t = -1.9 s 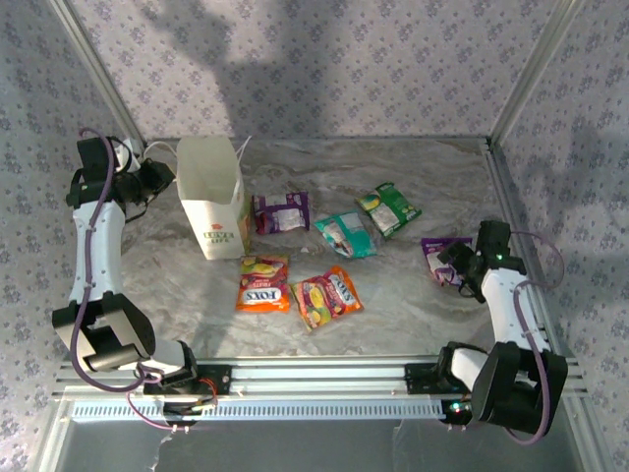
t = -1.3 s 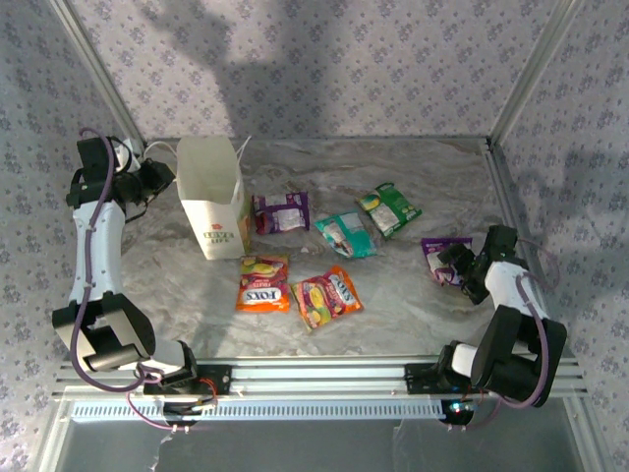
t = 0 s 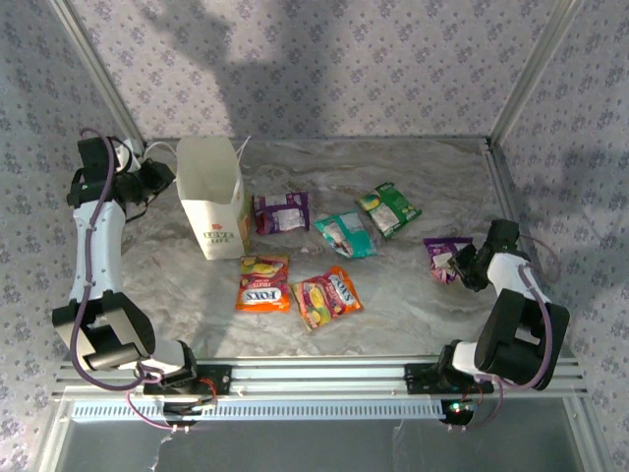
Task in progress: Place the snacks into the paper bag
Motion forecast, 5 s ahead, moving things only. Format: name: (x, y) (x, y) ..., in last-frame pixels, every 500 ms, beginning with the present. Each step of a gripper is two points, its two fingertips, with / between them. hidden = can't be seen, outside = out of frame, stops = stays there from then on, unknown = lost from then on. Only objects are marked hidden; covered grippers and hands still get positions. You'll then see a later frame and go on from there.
purple snack packet: (447, 260) (441, 263) (436, 246) (425, 228) (401, 204) (369, 176) (331, 158) (294, 146) (263, 138) (235, 140) (215, 146)
robot's left gripper: (168, 179)/(172, 176) (168, 179)/(172, 176) (168, 179)/(172, 176) (168, 179)/(172, 176) (167, 178)/(171, 174) (165, 173)/(169, 169) (164, 171)/(167, 169) (161, 172)/(163, 170) stops
robot's right gripper: (452, 265)/(457, 273) (449, 266)/(455, 272) (444, 252)/(450, 257) (435, 232)/(443, 237) (415, 209)/(424, 213) (379, 186)/(389, 188) (341, 164)/(352, 163) (303, 152)/(312, 150) (278, 145)/(286, 143) (247, 144)/(255, 142) (229, 147)/(237, 146)

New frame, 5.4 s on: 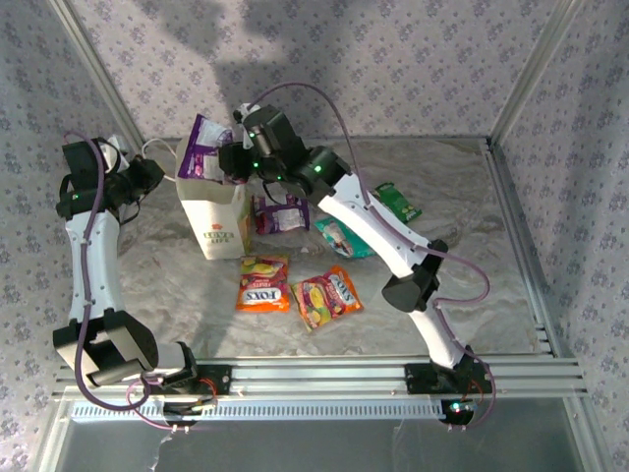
purple snack packet: (209, 152) (209, 156) (209, 160) (213, 170) (221, 194) (224, 217) stops
robot's right gripper: (223, 155)/(231, 155) (216, 159)/(225, 158) (218, 162)/(228, 162) (217, 167)/(226, 168) (211, 165)/(226, 165) (214, 173)/(227, 172) (232, 176)/(244, 174) (262, 196)/(277, 194) (306, 206)/(327, 207) (328, 234)/(358, 239) (336, 267)/(371, 273)

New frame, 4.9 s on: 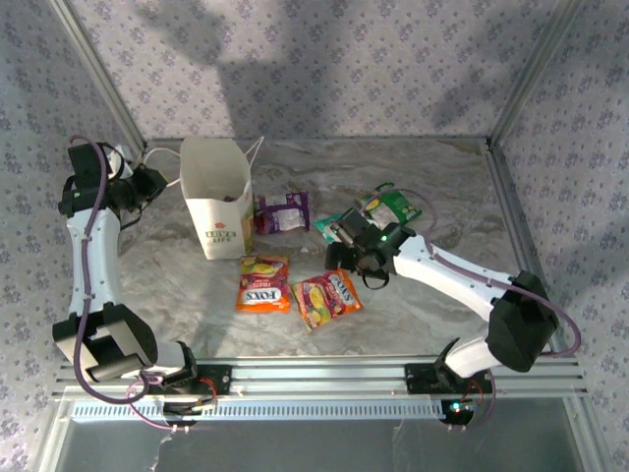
orange Fox's candy packet: (326, 298) (326, 298) (326, 298) (326, 298) (326, 298) (324, 297) (333, 285) (336, 279) stops
robot's right gripper: (335, 262)/(369, 268) (332, 286)/(367, 294) (327, 297)/(360, 307) (332, 302)/(365, 313) (328, 303)/(360, 314) (329, 297)/(355, 312) (344, 285)/(366, 296) (346, 265)/(368, 272) (345, 284)/(373, 294) (325, 287)/(354, 302) (329, 287)/(350, 302)

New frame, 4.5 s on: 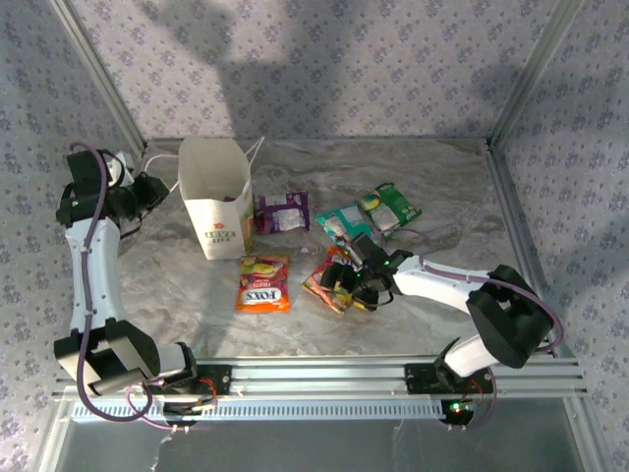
orange Fox's candy packet: (335, 280) (334, 279) (332, 278) (331, 280) (329, 282) (320, 267) (313, 248) (306, 229) (305, 203) (298, 166) (266, 147)
robot's left gripper: (162, 193)/(166, 190) (162, 194)/(165, 191) (163, 195)/(166, 192) (162, 196)/(166, 193) (162, 191)/(167, 186) (155, 169)/(164, 161) (169, 159)/(181, 152) (166, 163)/(169, 161) (157, 171)/(158, 170) (151, 179)/(152, 179) (146, 183)/(147, 182)
robot's right gripper: (326, 287)/(354, 302) (329, 287)/(350, 302) (331, 289)/(343, 298) (339, 294)/(342, 296) (338, 295)/(341, 295) (330, 280)/(333, 281) (323, 262)/(326, 262) (318, 243)/(321, 243) (320, 220)/(323, 220) (313, 185)/(316, 184) (285, 169)/(287, 168)

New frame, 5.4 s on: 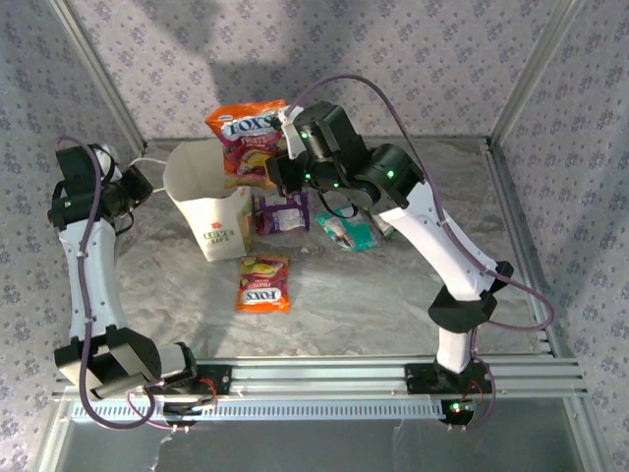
orange Fox's candy packet: (252, 144) (235, 143) (221, 141) (207, 143) (196, 147) (192, 149) (191, 153) (192, 157) (194, 165) hidden (214, 211)
robot's right gripper: (271, 165)/(273, 164) (254, 163)/(256, 162) (239, 161)/(241, 160) (227, 163)/(229, 163) (214, 166)/(216, 165) (208, 170)/(210, 170) (205, 170)/(207, 170) (205, 175)/(207, 175) (206, 181)/(213, 181) (205, 184)/(216, 183) (192, 179)/(216, 176)

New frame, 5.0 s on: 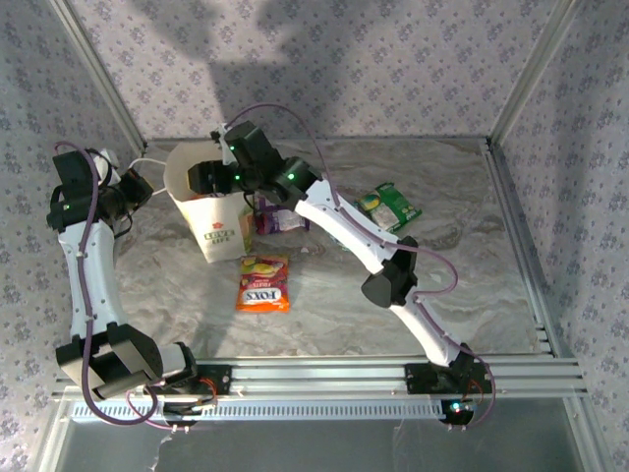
robot's right gripper: (192, 179)/(216, 176) (190, 181)/(214, 178) (195, 187)/(220, 178) (225, 207)/(250, 193) (261, 218)/(288, 205) (282, 237)/(312, 226) (280, 255)/(310, 249) (276, 274)/(305, 271) (277, 280)/(305, 280) (275, 283)/(302, 286) (270, 284)/(295, 287)

